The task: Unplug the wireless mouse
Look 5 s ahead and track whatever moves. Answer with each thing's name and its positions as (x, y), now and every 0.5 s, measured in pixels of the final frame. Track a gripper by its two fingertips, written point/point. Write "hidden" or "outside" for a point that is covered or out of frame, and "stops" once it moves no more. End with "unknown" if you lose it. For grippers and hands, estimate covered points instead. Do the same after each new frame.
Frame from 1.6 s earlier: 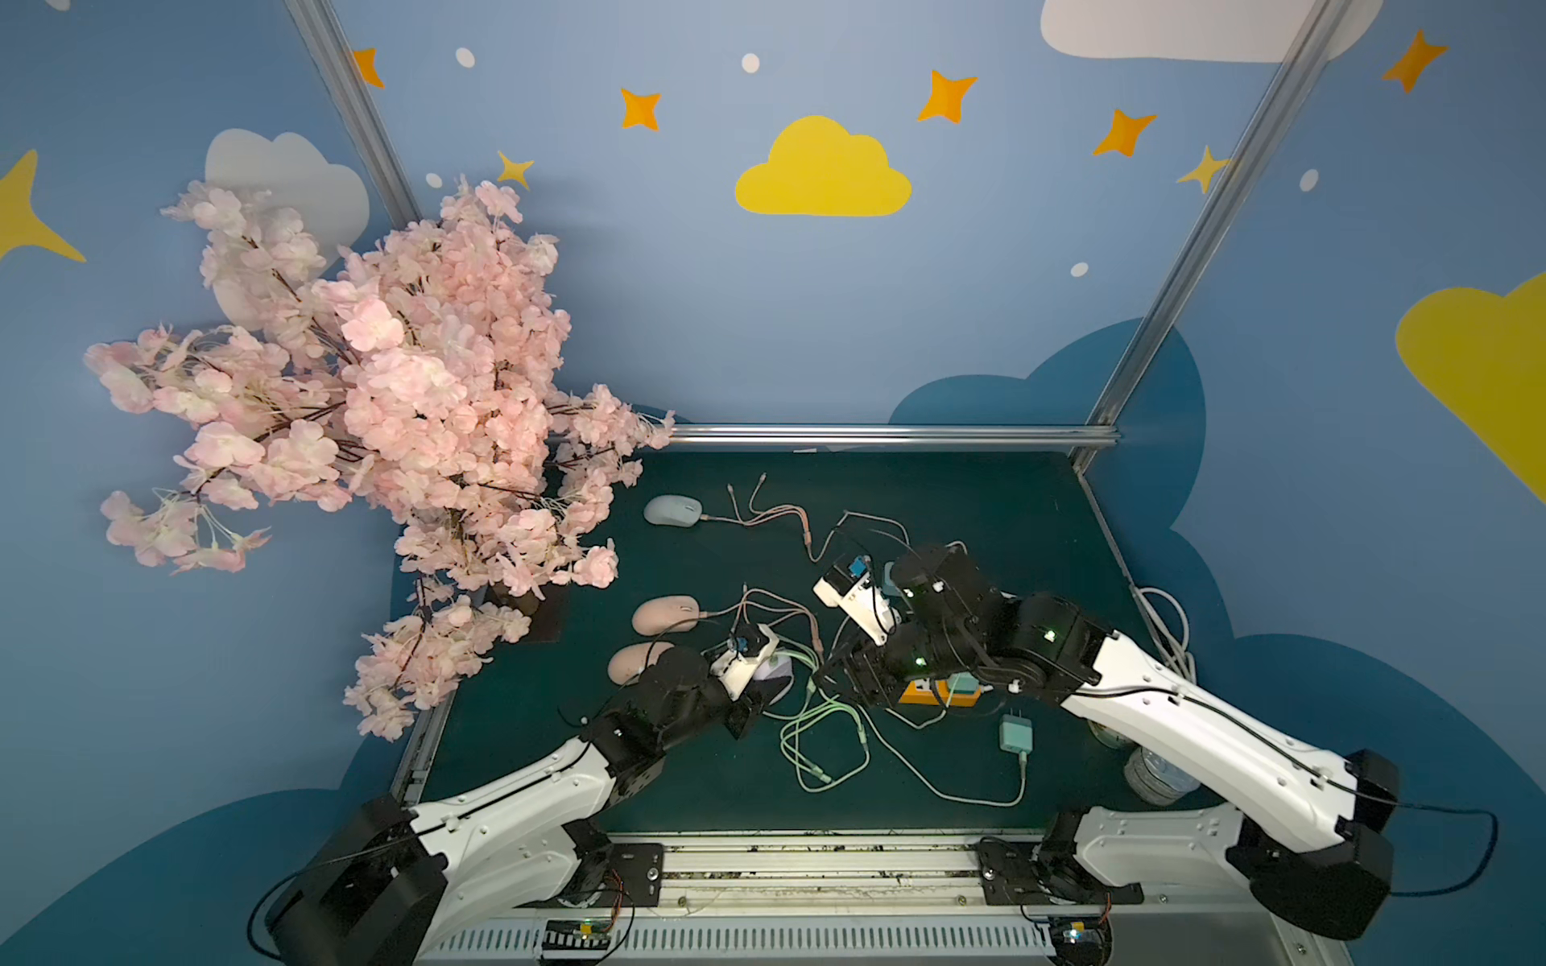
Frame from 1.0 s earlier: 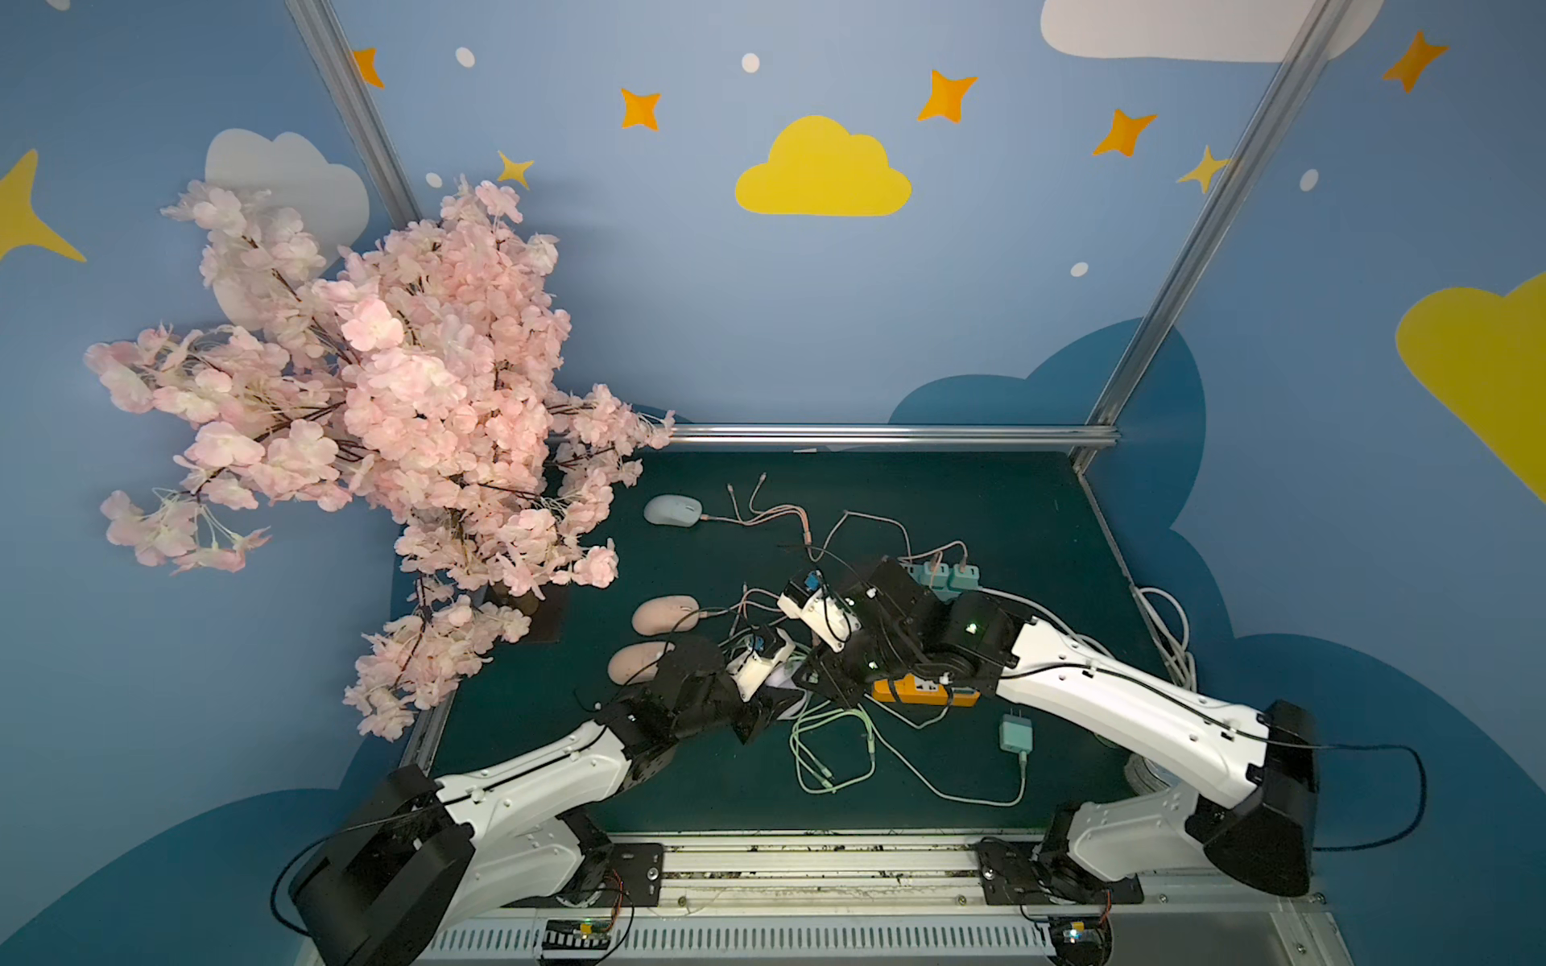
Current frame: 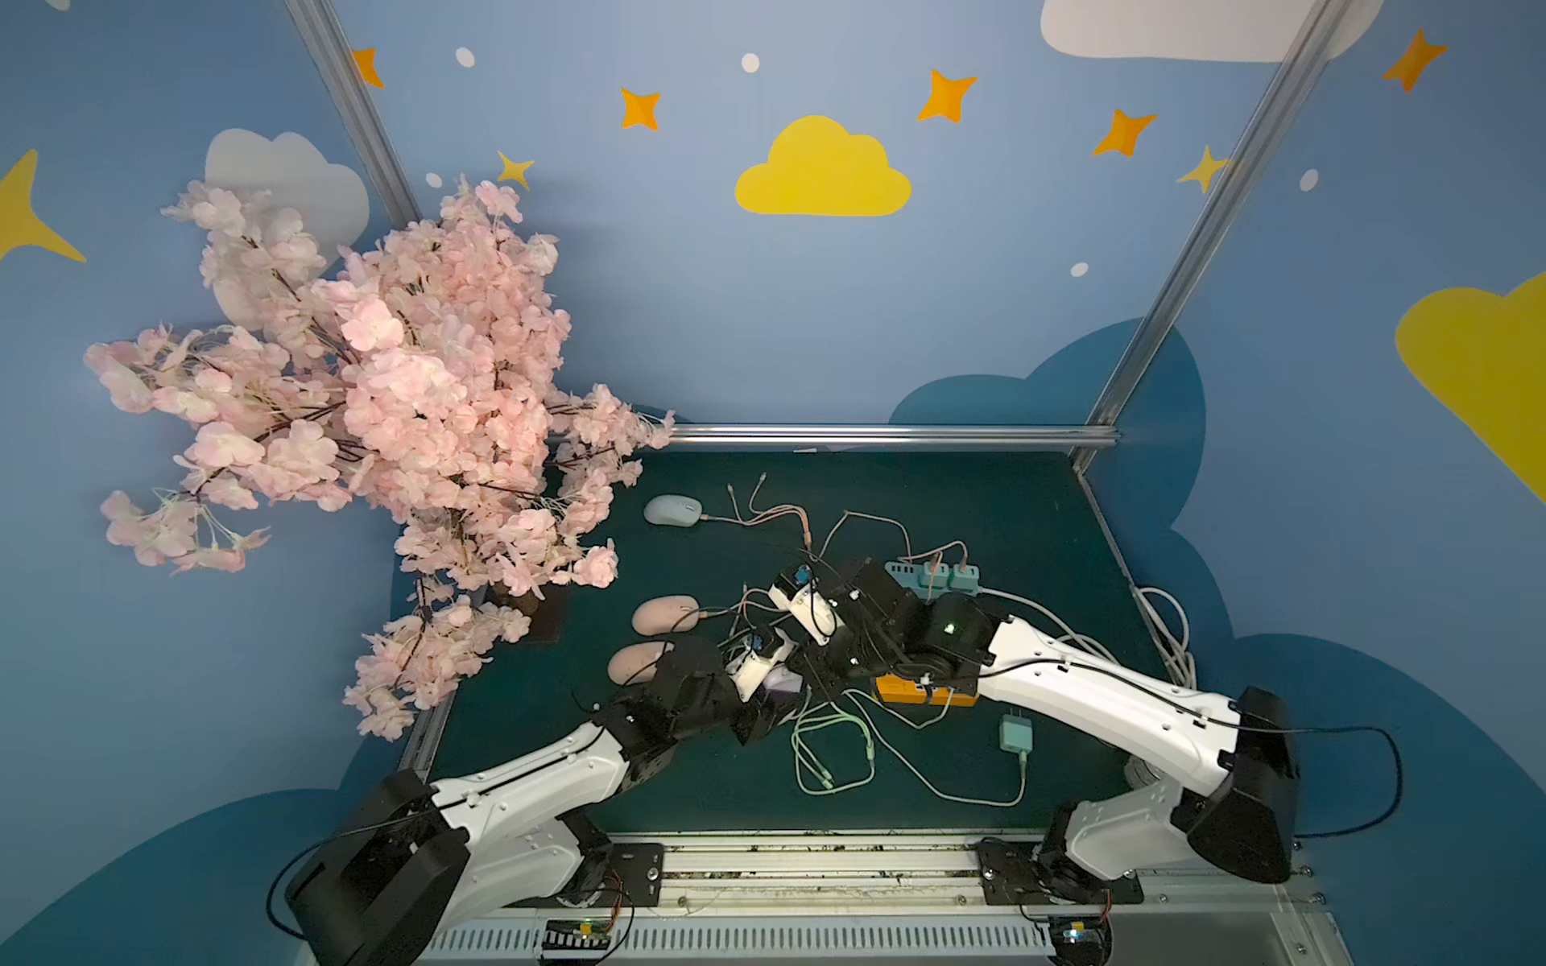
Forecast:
lavender wireless mouse: (778, 679) (784, 671) (790, 664) (794, 666) (806, 657) (809, 649) (805, 649) (800, 652) (747, 625) (738, 638) (751, 659)
light green charging cable: (850, 744) (853, 740) (855, 737) (855, 737) (863, 731) (865, 726) (868, 720) (872, 712) (873, 743) stops
left gripper: (783, 664)/(783, 700) (785, 659)/(789, 696) (788, 654)/(795, 691) (789, 656)/(797, 693) (800, 647)/(807, 683) (800, 641)/(809, 678) (794, 641)/(806, 677) (785, 642)/(802, 679) (729, 629)/(758, 651) (721, 641)/(750, 663) (736, 657)/(764, 679)
right gripper: (792, 662)/(802, 674) (804, 652)/(812, 663) (816, 642)/(821, 652) (823, 642)/(827, 652) (839, 629)/(844, 639) (846, 619)/(851, 628) (849, 608)/(854, 618) (850, 597)/(855, 606) (840, 679)/(853, 694) (817, 699)/(831, 712) (831, 687)/(847, 702)

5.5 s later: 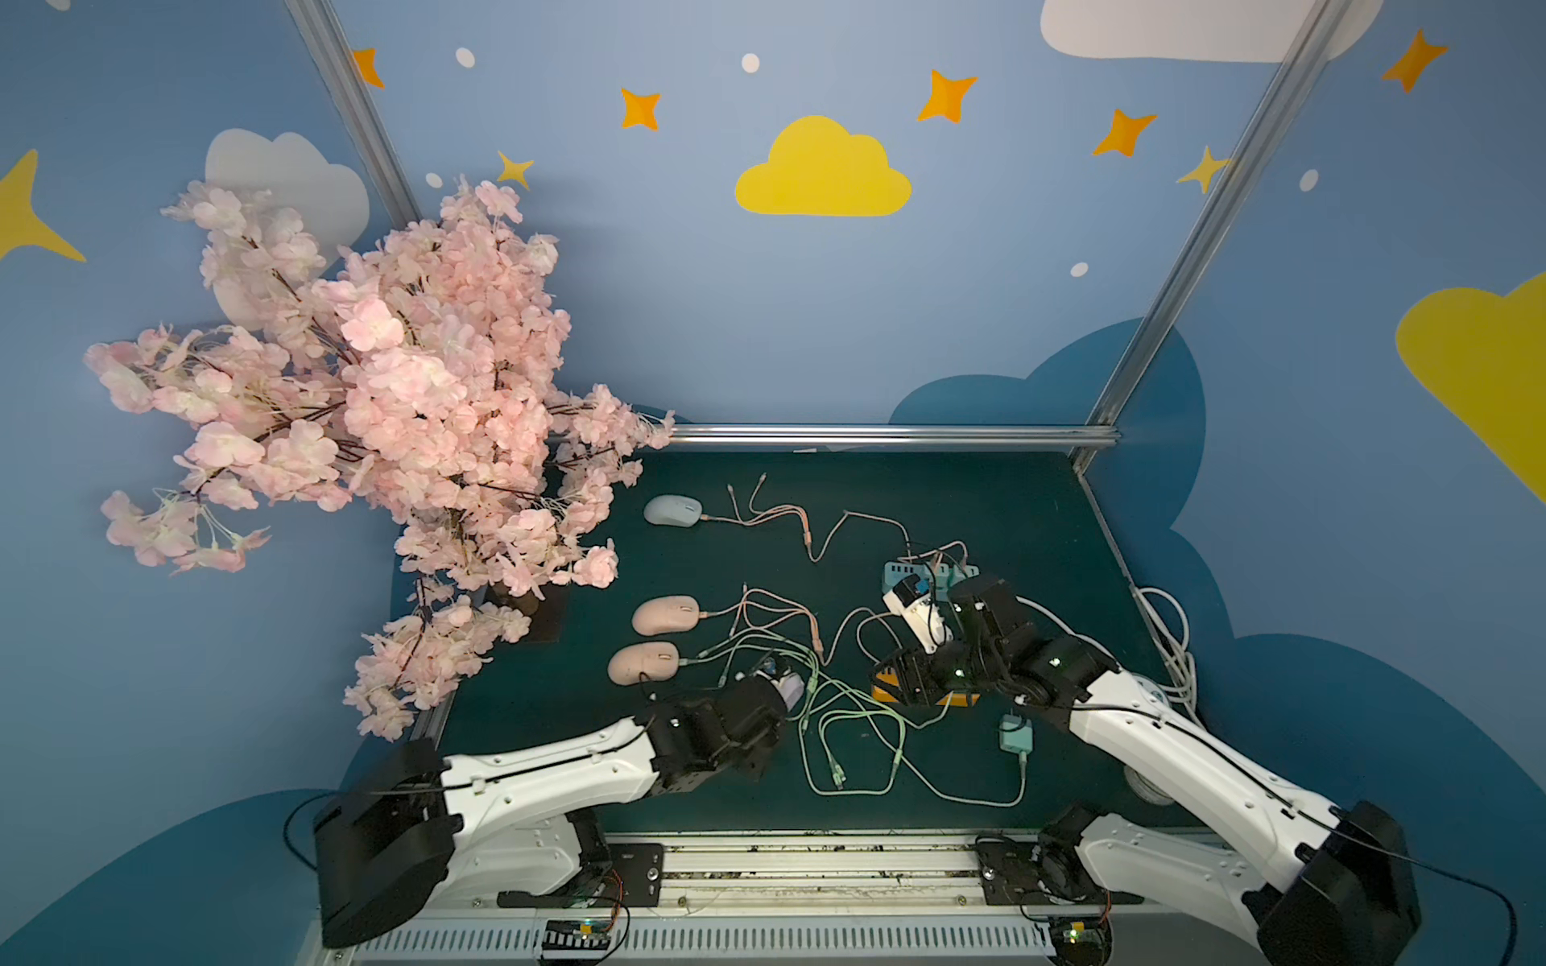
lavender wireless mouse: (780, 696) (773, 710) (747, 732) (763, 740) (800, 758) stops
left gripper: (771, 681)/(795, 705) (788, 696)/(800, 724) (751, 718)/(769, 736) (751, 726)/(778, 734) (756, 720)/(778, 729) (819, 697)/(824, 715) (881, 674)/(870, 701) (902, 669)/(886, 698) (904, 669)/(887, 698) (900, 669)/(883, 697) (876, 667)/(860, 693)
right gripper: (891, 688)/(911, 705) (903, 679)/(923, 700) (903, 679)/(923, 700) (903, 678)/(923, 700) (903, 674)/(920, 696) (925, 667)/(936, 692) (947, 661)/(951, 689) (961, 659)/(964, 688) (973, 656)/(975, 685) (980, 648)/(982, 679) (975, 676)/(980, 704)

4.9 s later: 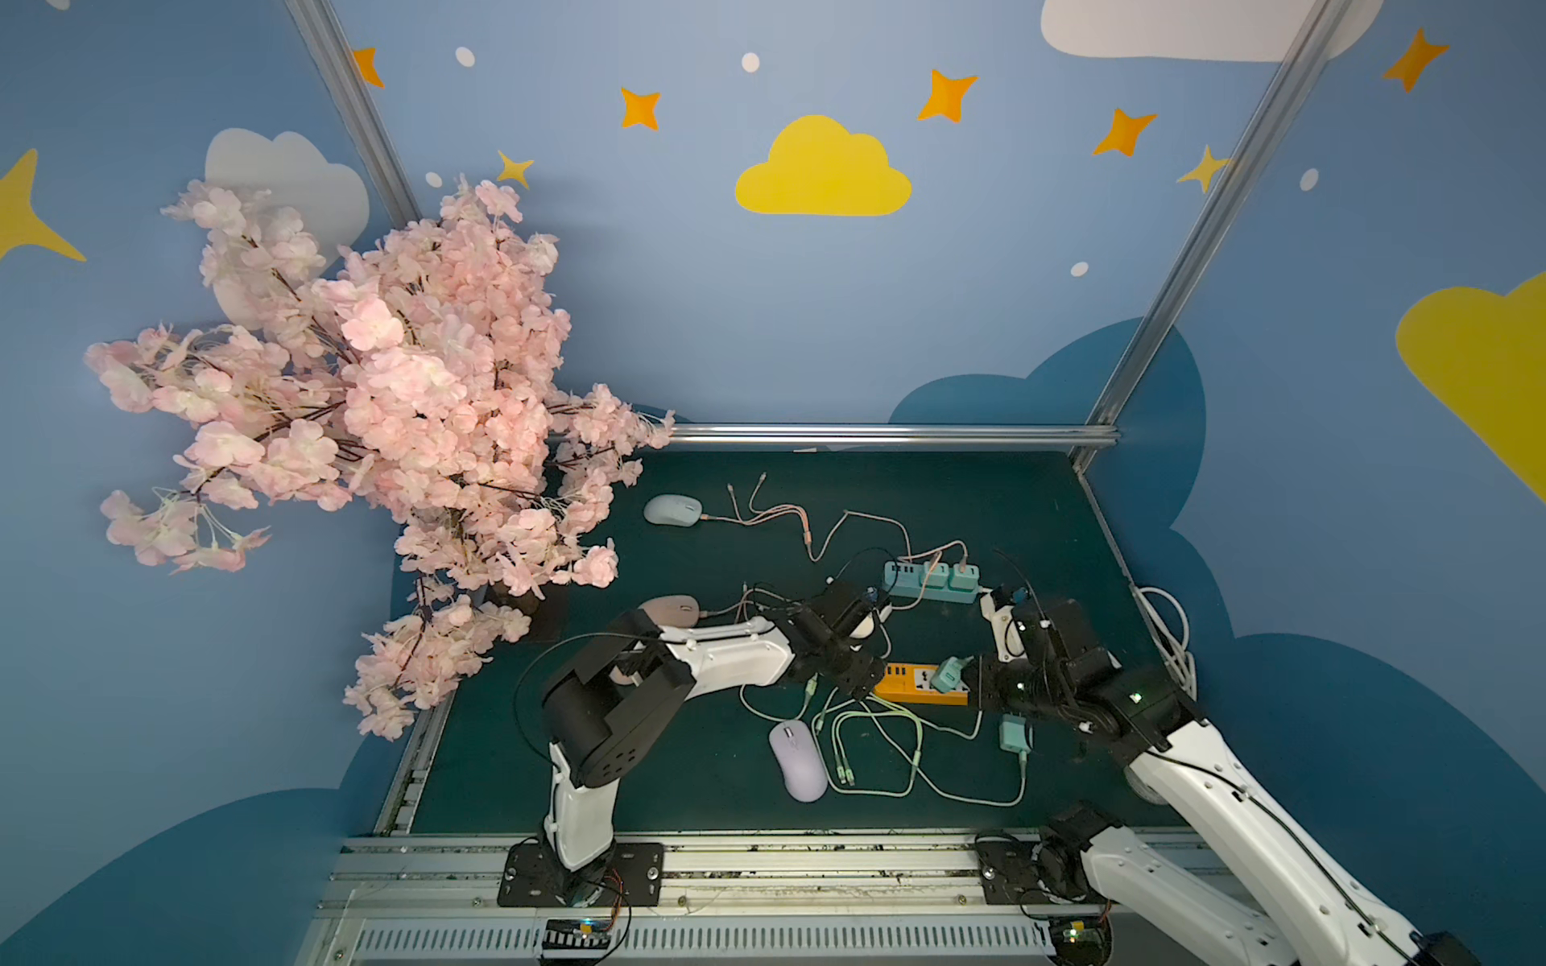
teal charger plug: (949, 674) hidden (986, 719) (986, 747) (985, 749) (980, 754) (976, 758) (976, 758) (976, 758) (974, 766) (978, 749)
right gripper: (976, 669)/(978, 698) (974, 694)/(984, 719) (992, 692)/(1003, 719) (1007, 678)/(1018, 705) (961, 718)/(979, 737) (955, 724)/(980, 738) (954, 722)/(983, 737) (961, 708)/(993, 727) (957, 734)/(993, 751) (955, 742)/(993, 751) (961, 726)/(996, 735)

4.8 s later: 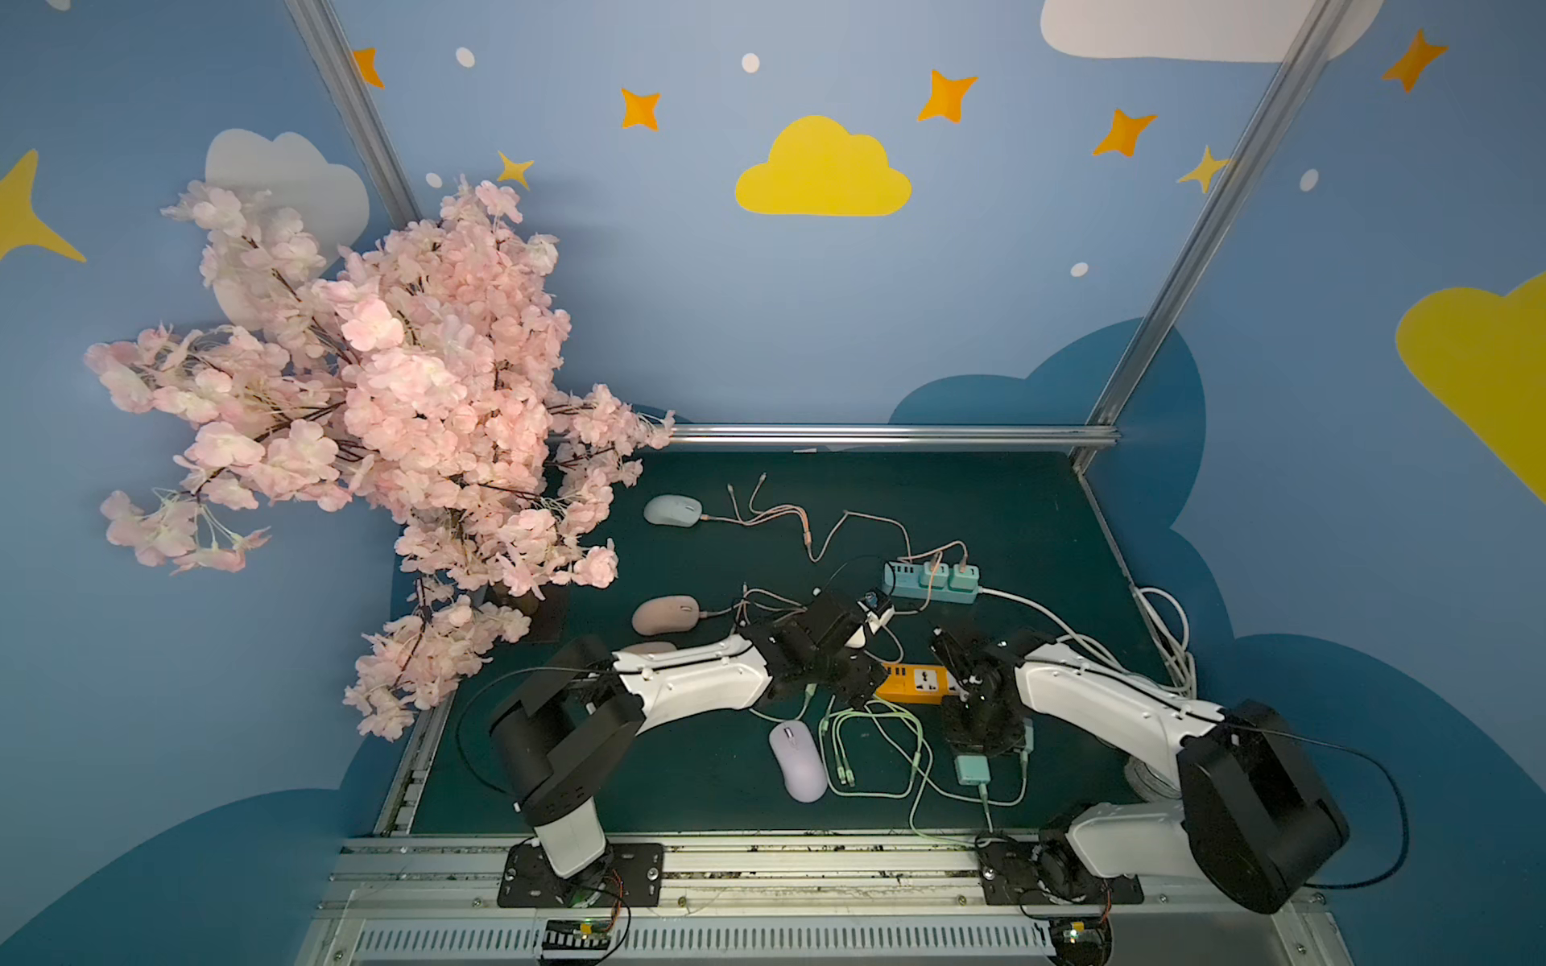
teal charger plug: (971, 768) (993, 710) (1044, 689) (1046, 705) stops
left gripper: (886, 671)/(867, 700) (886, 671)/(867, 703) (889, 673)/(869, 703) (889, 674)/(870, 703) (896, 671)/(877, 703) (898, 671)/(877, 703) (835, 672)/(820, 707) (756, 673)/(750, 712) (676, 674)/(679, 717) stops
right gripper: (952, 741)/(990, 751) (981, 696)/(1007, 703) (1030, 668)/(1058, 681) (1027, 664)/(1060, 683) (1029, 633)/(1046, 652) (1029, 641)/(1046, 660) (939, 647)/(956, 665) (826, 653)/(843, 669) (713, 659)/(730, 674) (701, 659)/(717, 673) (699, 663)/(716, 678)

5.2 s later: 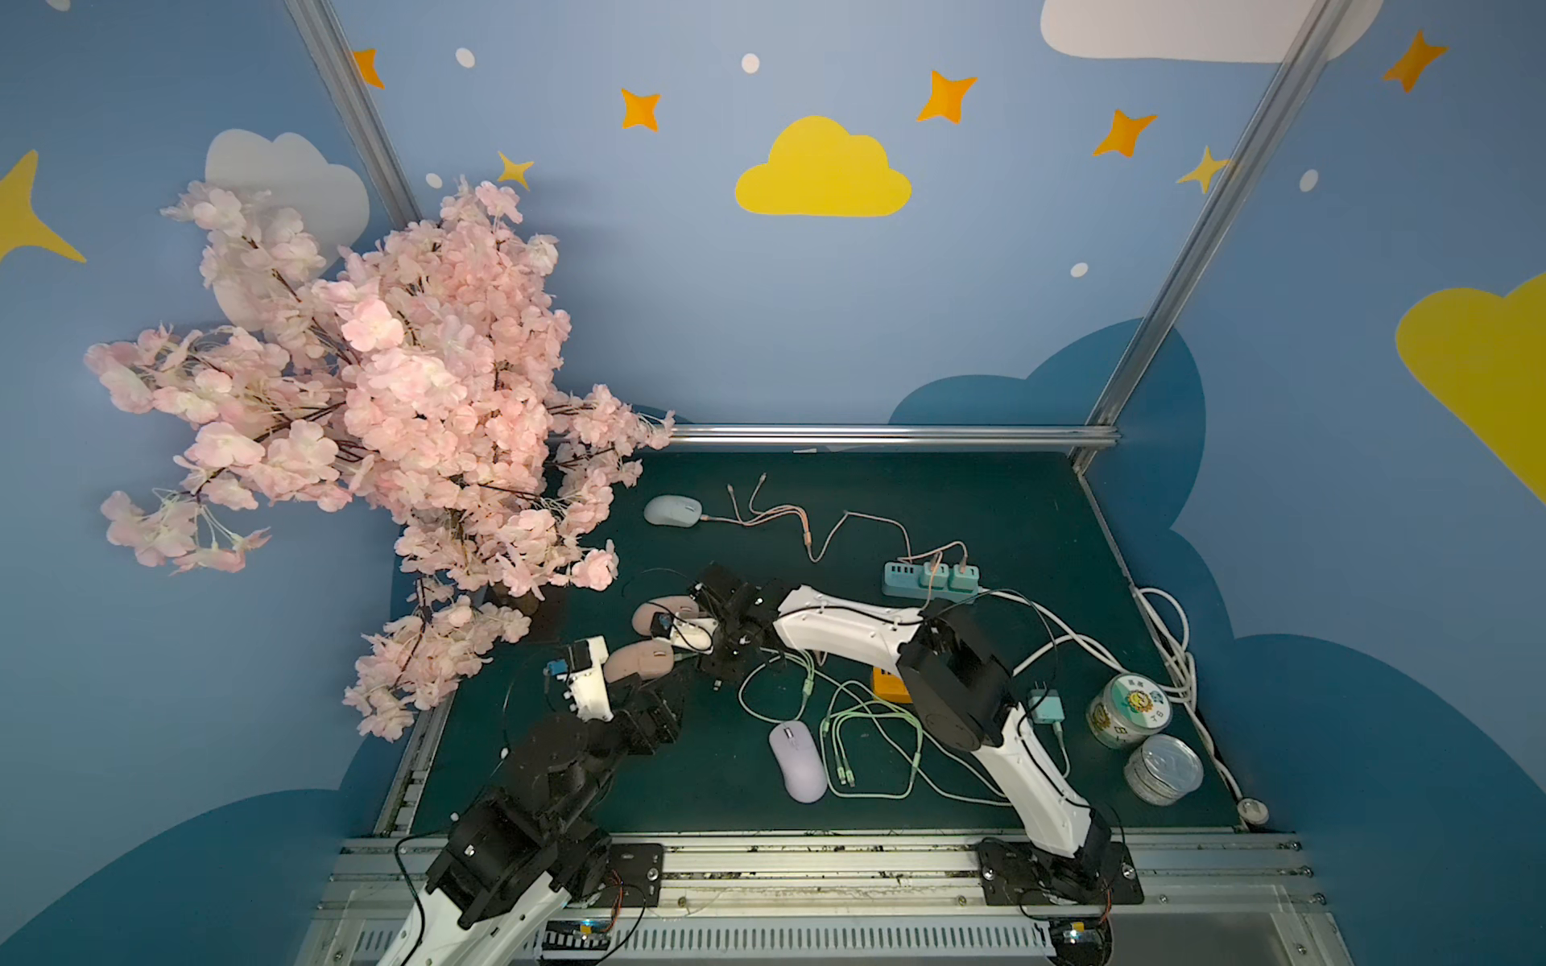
pink wireless mouse: (638, 659) (644, 660) (666, 662) (693, 662) (705, 659) (705, 659) (705, 658) (704, 657) (705, 656) (709, 655) (739, 672)
light green charging cable: (814, 698) (817, 698) (826, 701) (838, 708) (843, 710) (843, 710) (841, 710) (837, 710) (833, 706) (825, 693) (821, 688)
left gripper: (669, 683)/(676, 722) (674, 678)/(676, 718) (686, 667)/(680, 710) (698, 662)/(688, 705) (705, 662)/(698, 703) (710, 659)/(700, 700) (706, 660)/(696, 701) (703, 662)/(693, 703) (706, 662)/(703, 697) (713, 664)/(731, 680) (731, 669)/(750, 678)
right gripper: (700, 664)/(717, 679) (709, 658)/(721, 668) (733, 667)/(746, 677) (761, 674)/(775, 686) (778, 671)/(792, 683) (792, 647)/(807, 657) (794, 645)/(808, 655) (791, 647)/(806, 659) (791, 646)/(804, 658) (794, 637)/(804, 647) (788, 626)/(796, 634)

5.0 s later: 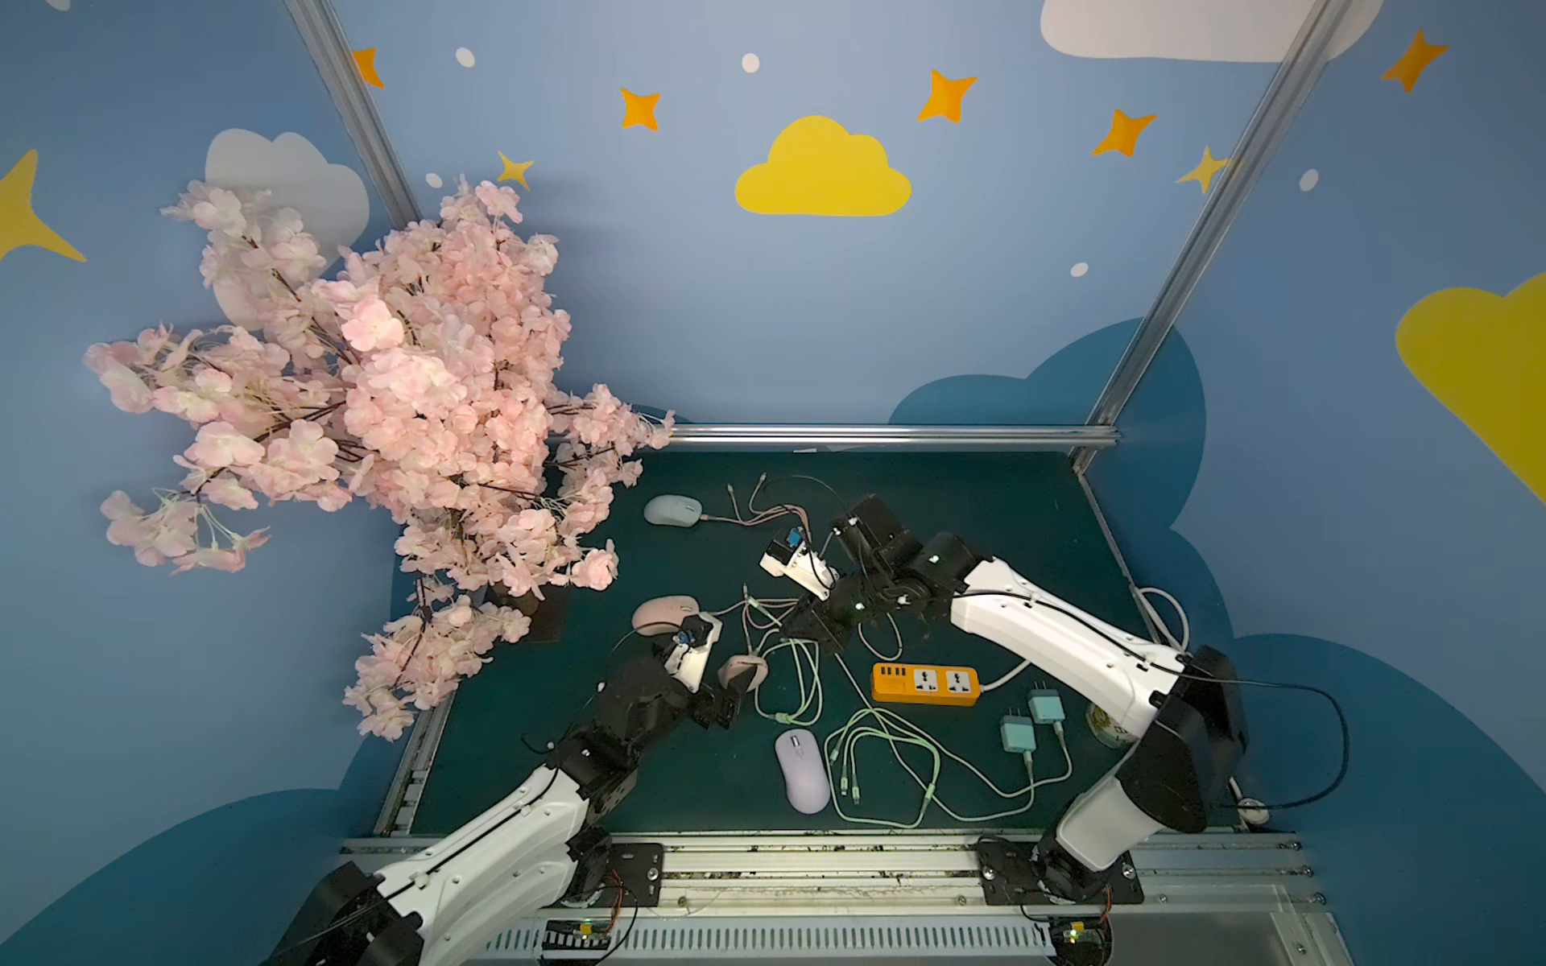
pink wireless mouse: (742, 674) (761, 662) (754, 703) (745, 720) (748, 724) hidden hidden hidden (762, 731) (765, 721) (783, 693)
light green charging cable: (821, 688) (829, 683) (833, 698) (818, 700) (819, 690) (821, 699) (822, 699) (824, 688) (826, 666) (826, 654) (825, 647)
left gripper: (732, 669)/(751, 679) (746, 710)/(773, 710) (754, 715)/(780, 727) (747, 706)/(765, 716) (744, 693)/(759, 702) (758, 673)/(771, 683) (761, 667)/(774, 677) (757, 675)/(771, 684) (762, 692)/(774, 700) (765, 689)/(777, 697) (767, 680)/(778, 690)
right gripper: (788, 625)/(795, 633) (790, 613)/(795, 621) (790, 604)/(795, 611) (788, 597)/(793, 607) (811, 594)/(820, 606) (805, 629)/(818, 643) (794, 644)/(808, 658) (794, 641)/(804, 652) (798, 619)/(805, 626) (801, 603)/(806, 610) (796, 594)/(801, 601)

